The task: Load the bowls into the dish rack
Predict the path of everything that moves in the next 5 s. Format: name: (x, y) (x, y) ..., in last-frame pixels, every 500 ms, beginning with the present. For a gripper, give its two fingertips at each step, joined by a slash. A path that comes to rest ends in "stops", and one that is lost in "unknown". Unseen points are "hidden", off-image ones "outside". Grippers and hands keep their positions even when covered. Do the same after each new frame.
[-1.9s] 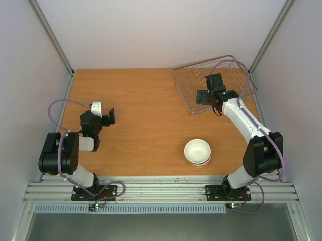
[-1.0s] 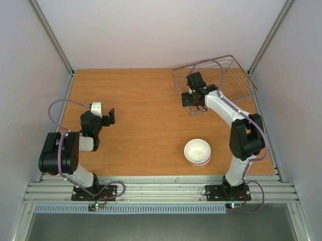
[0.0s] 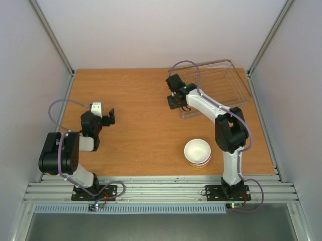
wire dish rack: (210, 89) (175, 88) (164, 90) (159, 91) (159, 91) (160, 91) (163, 94) (166, 95) stops
robot's left gripper: (97, 106)/(114, 107) (97, 106)/(114, 107) (97, 106)/(114, 107) (98, 106)/(113, 107) (98, 90)/(113, 92) (112, 86)/(123, 89) (124, 83)/(134, 86) (127, 85)/(137, 87) (123, 80)/(134, 83) (105, 75)/(117, 77) (106, 87)/(118, 89)
robot's right gripper: (172, 98)/(172, 98) (144, 105)/(144, 104) (127, 114)/(132, 107) (130, 110)/(139, 97) (175, 69)/(175, 69) (182, 87)/(182, 87) (180, 99)/(180, 99) (168, 100)/(168, 100) (197, 78)/(199, 78) (215, 86)/(215, 86) (207, 90)/(207, 90)

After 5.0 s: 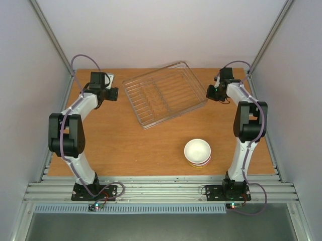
wire dish rack: (166, 95) (159, 93) (154, 92) (155, 92) (156, 92) (158, 93) stops
robot's left gripper: (106, 87)/(118, 89) (105, 87)/(117, 89) (103, 82)/(115, 84) (101, 90)/(113, 92) (95, 90)/(108, 91) (96, 90)/(109, 91) (95, 86)/(109, 87) (99, 92)/(112, 93) stops
robot's right gripper: (206, 91)/(206, 91) (196, 96)/(196, 96) (178, 102)/(178, 102) (184, 82)/(184, 82) (186, 92)/(186, 92) (186, 100)/(187, 100) (188, 90)/(205, 84) (193, 115)/(212, 107) (199, 130)/(206, 127) (195, 140)/(200, 137) (195, 143)/(201, 140)

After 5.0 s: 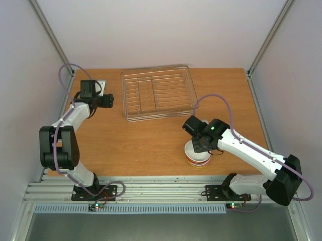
orange bowl with white interior: (197, 152) (197, 152) (197, 152) (197, 152) (197, 152) (197, 152) (198, 153) (197, 149) (196, 145) (192, 132) (181, 114)
robot's left gripper: (100, 94)/(113, 95) (100, 94)/(113, 95) (113, 96)/(125, 100) (163, 105)/(171, 115) (183, 127)/(190, 139) (187, 138)/(193, 149) (190, 147)/(191, 150) (190, 147)/(190, 147) (191, 141)/(191, 142) (186, 124)/(186, 124) (169, 103)/(169, 103)
robot's right gripper: (194, 144)/(200, 140) (177, 148)/(182, 143) (179, 141)/(187, 134) (207, 124)/(218, 122) (208, 122)/(219, 120) (208, 122)/(219, 119) (208, 122)/(218, 119) (207, 122)/(218, 119) (208, 120)/(218, 118) (204, 111)/(216, 107) (185, 106)/(199, 98)

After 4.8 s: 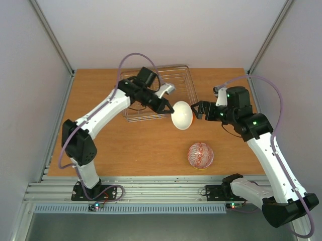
orange bowl with white interior: (183, 115) (179, 112) (178, 110) (178, 111) (179, 108) (179, 88) (159, 87) (151, 97) (150, 102) (148, 104) (147, 104)
robot's left gripper: (175, 109)/(176, 109) (169, 104)/(169, 104) (170, 105)/(171, 105) (171, 106)/(171, 106) (161, 98)/(168, 102) (144, 86)/(154, 93) (124, 76)/(136, 82) stops
robot's right gripper: (190, 107)/(206, 99) (180, 108)/(191, 98) (178, 111)/(187, 102) (178, 110)/(185, 104) (178, 107)/(186, 101) (174, 84)/(182, 76) (156, 88)/(159, 75) (148, 100)/(147, 87) (147, 102)/(146, 91) (145, 103)/(143, 92) (143, 99)/(140, 87)

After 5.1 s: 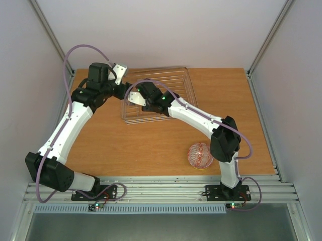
robot's left gripper: (122, 76)/(133, 82) (121, 76)/(133, 82) (121, 76)/(132, 82) (121, 76)/(132, 81) (121, 77)/(132, 82) (121, 77)/(132, 82) (123, 78)/(134, 84) (137, 88)/(147, 94) (144, 91)/(153, 97) stops
robot's right gripper: (143, 99)/(140, 87) (142, 105)/(140, 93) (142, 110)/(139, 98) (140, 110)/(137, 95) (140, 111)/(137, 93) (139, 110)/(137, 90) (158, 91)/(172, 74) (192, 121)/(196, 118) (201, 144)/(205, 143) (200, 147)/(204, 145) (201, 149)/(205, 147)

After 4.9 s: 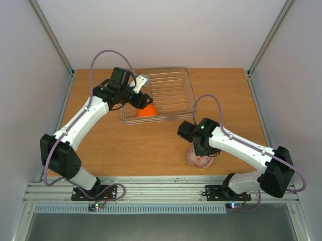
red and blue patterned bowl: (200, 156) (198, 150) (196, 144) (181, 113) (160, 89) (153, 84) (149, 84) (144, 88) (144, 91) (145, 96) (145, 99)
robot's left gripper: (145, 91)/(154, 98) (145, 91)/(154, 97) (145, 91)/(154, 97) (137, 85)/(147, 92) (109, 73)/(122, 78) (107, 75)/(120, 80) (109, 77)/(122, 81) stops
robot's right gripper: (201, 148)/(205, 147) (204, 149)/(205, 149) (200, 140)/(200, 140) (188, 105)/(188, 105) (165, 76)/(165, 76) (153, 75)/(153, 75) (150, 75)/(150, 75) (143, 82)/(143, 81) (144, 86)/(144, 86) (145, 93)/(145, 87) (145, 98)/(145, 89)

